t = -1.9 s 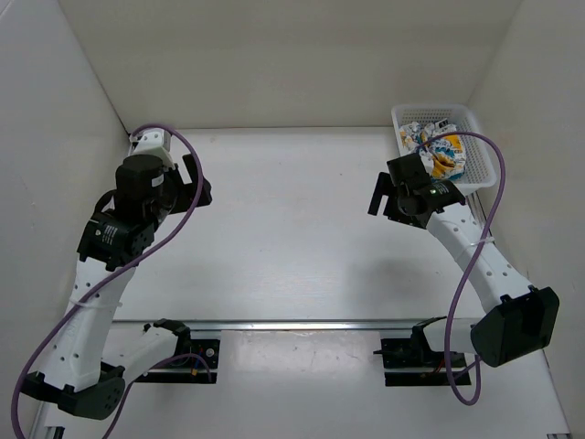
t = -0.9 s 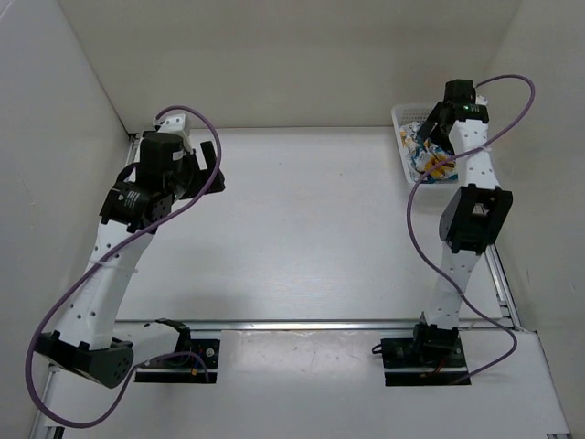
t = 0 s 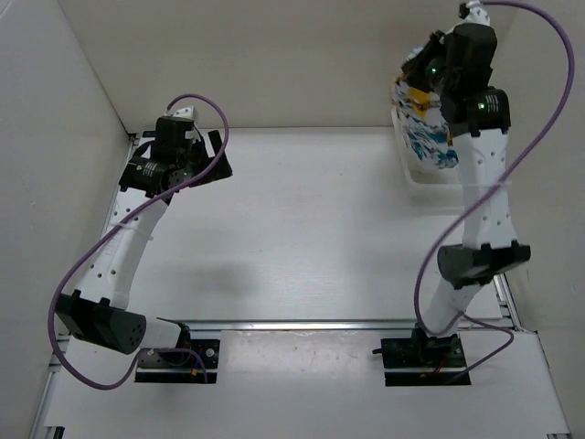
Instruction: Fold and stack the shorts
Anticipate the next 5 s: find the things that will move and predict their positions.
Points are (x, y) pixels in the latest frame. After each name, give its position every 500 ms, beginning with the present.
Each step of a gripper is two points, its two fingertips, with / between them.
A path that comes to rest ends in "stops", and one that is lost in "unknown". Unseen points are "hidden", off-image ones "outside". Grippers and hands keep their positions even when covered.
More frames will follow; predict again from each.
white, teal and yellow patterned shorts: (428, 117) (322, 222) (317, 244) (315, 253) (305, 223) (300, 160) (332, 192) (338, 199) (339, 199) (320, 211) (312, 215)
robot's left gripper: (198, 177)/(229, 169) (182, 174)/(212, 163) (213, 254)/(240, 242) (245, 279)/(257, 274) (255, 213)/(255, 213) (189, 146)/(204, 138) (207, 247)/(224, 237) (238, 218)/(260, 206) (262, 198)/(262, 198) (218, 223)/(218, 223) (216, 241)/(216, 241)
robot's right gripper: (407, 66)/(407, 66) (365, 176)/(374, 177) (365, 248)/(395, 259) (364, 258)/(390, 269) (360, 226)/(360, 226) (392, 149)/(392, 149) (387, 264)/(398, 271) (371, 269)/(387, 285) (369, 265)/(386, 284) (360, 272)/(377, 291) (350, 281)/(361, 296)

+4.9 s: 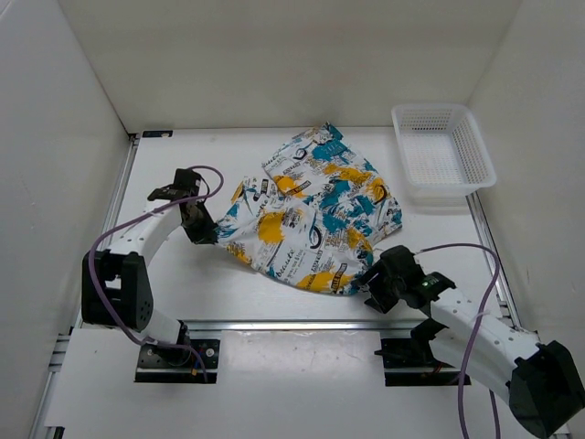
white, teal and yellow patterned shorts: (313, 216) (312, 212) (293, 176) (252, 184) (241, 226) (259, 234) (268, 228) (270, 230) (274, 243) stops
robot's left gripper: (216, 241)/(216, 241) (215, 241)/(215, 241) (204, 167)/(204, 167) (112, 117)/(112, 117) (71, 126)/(71, 126) (185, 106)/(185, 106) (198, 117)/(198, 117) (194, 184)/(194, 184) (199, 270)/(212, 258) (194, 244)/(212, 230) (188, 246)/(203, 234)
robot's right gripper: (353, 283)/(366, 300) (361, 282)/(361, 282) (358, 182)/(358, 182) (389, 168)/(389, 168) (403, 190)/(403, 190) (353, 188)/(353, 188) (345, 166)/(345, 166) (358, 200)/(358, 200) (358, 256)/(372, 258) (358, 237)/(384, 247) (344, 250)/(357, 255)

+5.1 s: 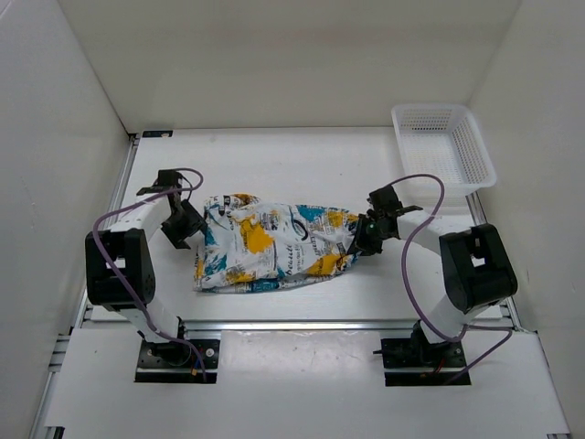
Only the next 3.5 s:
white, teal and yellow patterned shorts: (271, 245) (289, 239) (280, 232) (268, 237) stops
robot's left gripper: (189, 247)/(204, 235) (212, 252)/(212, 252) (227, 250)/(227, 250) (227, 249)/(227, 249) (205, 233)/(219, 222) (239, 209)/(239, 209) (244, 220)/(244, 220) (202, 177)/(226, 170)
robot's right gripper: (349, 253)/(351, 253) (374, 233)/(374, 233) (331, 198)/(331, 198) (260, 222)/(260, 222) (250, 228)/(277, 219) (289, 233)/(289, 233) (281, 243)/(302, 239) (362, 207)/(398, 212)

